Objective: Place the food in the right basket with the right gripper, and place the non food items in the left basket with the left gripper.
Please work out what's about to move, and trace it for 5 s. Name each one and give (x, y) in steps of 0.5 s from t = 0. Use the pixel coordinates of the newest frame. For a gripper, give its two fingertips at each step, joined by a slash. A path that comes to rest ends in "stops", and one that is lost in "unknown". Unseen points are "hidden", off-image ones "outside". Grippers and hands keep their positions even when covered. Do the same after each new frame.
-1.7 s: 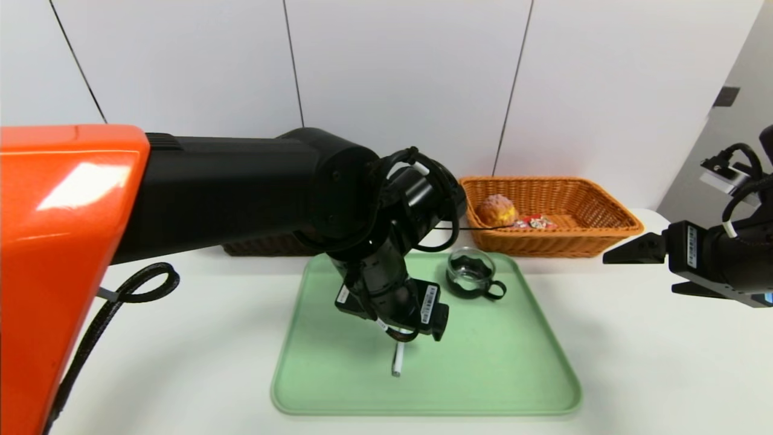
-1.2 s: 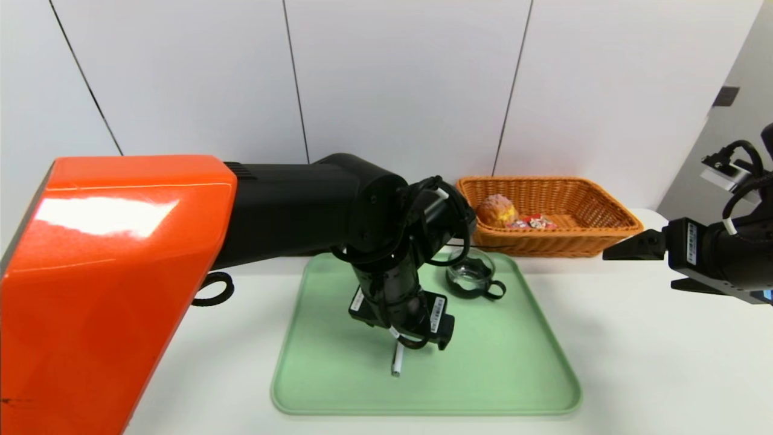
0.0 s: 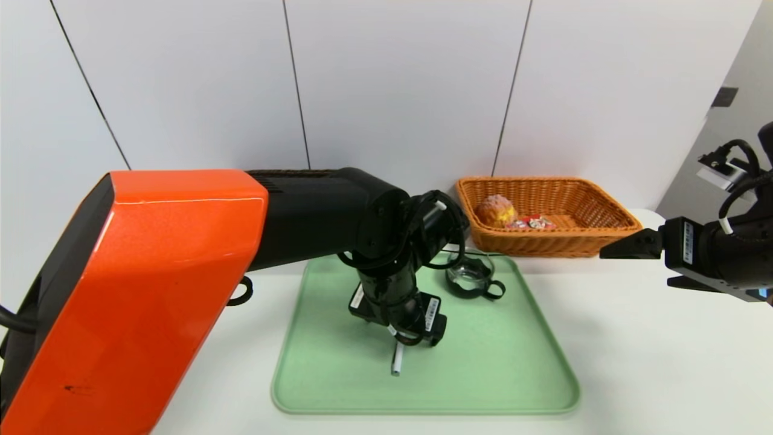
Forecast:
white pen: (400, 338) (399, 338) (396, 327) (391, 283) (350, 172) (281, 170) (276, 189) (278, 198) (283, 203) (288, 208) hidden
robot's left gripper: (371, 321)/(430, 341) (385, 327)/(414, 336) (399, 330)/(400, 330) (405, 274)/(407, 274) (344, 160)/(345, 159) (279, 170)/(279, 169) (276, 192)/(276, 191) (274, 208)/(280, 193) (274, 184)/(292, 149) (333, 175)/(384, 151) (384, 230)/(447, 224)

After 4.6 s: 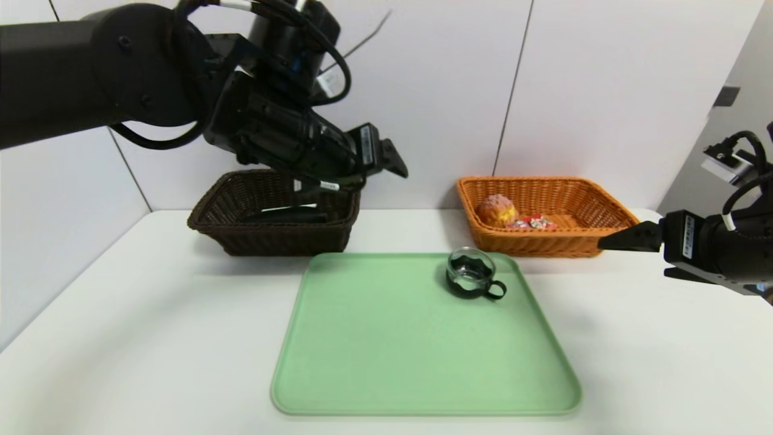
robot's left gripper: (347, 189)/(403, 171) (393, 236)/(457, 233) (412, 247)/(473, 248) (412, 251)/(469, 257) (410, 252)/(464, 259) (411, 255)/(465, 262) (414, 256)/(468, 264) (417, 257)/(470, 265) (415, 256)/(468, 264) (428, 258)/(453, 261) (439, 259)/(442, 259)
robot's right gripper: (604, 248)/(666, 272) (603, 255)/(665, 279) (604, 262)/(667, 285) (606, 264)/(669, 288) (607, 268)/(670, 292) (608, 268)/(671, 291) (609, 266)/(672, 290) stops

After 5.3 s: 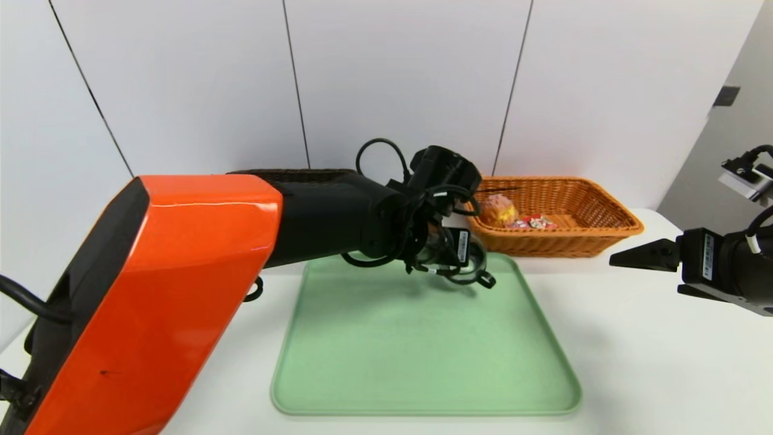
glass cup with black handle: (465, 260) (466, 229) (404, 174) (312, 147) (283, 169) (281, 187) (289, 196) stops
robot's left gripper: (441, 247)/(443, 248) (436, 222)/(439, 222) (389, 172)/(391, 171) (283, 149)/(285, 147) (259, 180)/(261, 178) (262, 193)/(264, 192) (252, 200)/(274, 183) (238, 163)/(278, 137) (192, 161)/(258, 148) outside/(38, 192) outside
robot's right gripper: (615, 264)/(679, 288) (622, 266)/(687, 290) (626, 268)/(690, 293) (622, 267)/(686, 291) (616, 269)/(680, 292) (609, 268)/(672, 290) (608, 268)/(671, 290) (613, 262)/(678, 284) (632, 261)/(693, 254) (733, 282)/outside outside

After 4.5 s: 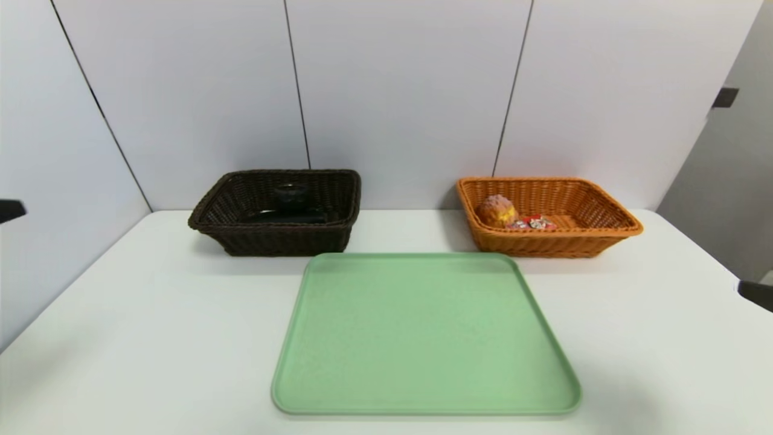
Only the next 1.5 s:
robot's left gripper: outside/(24, 201) outside outside outside
robot's right gripper: (743, 289)/outside outside outside outside

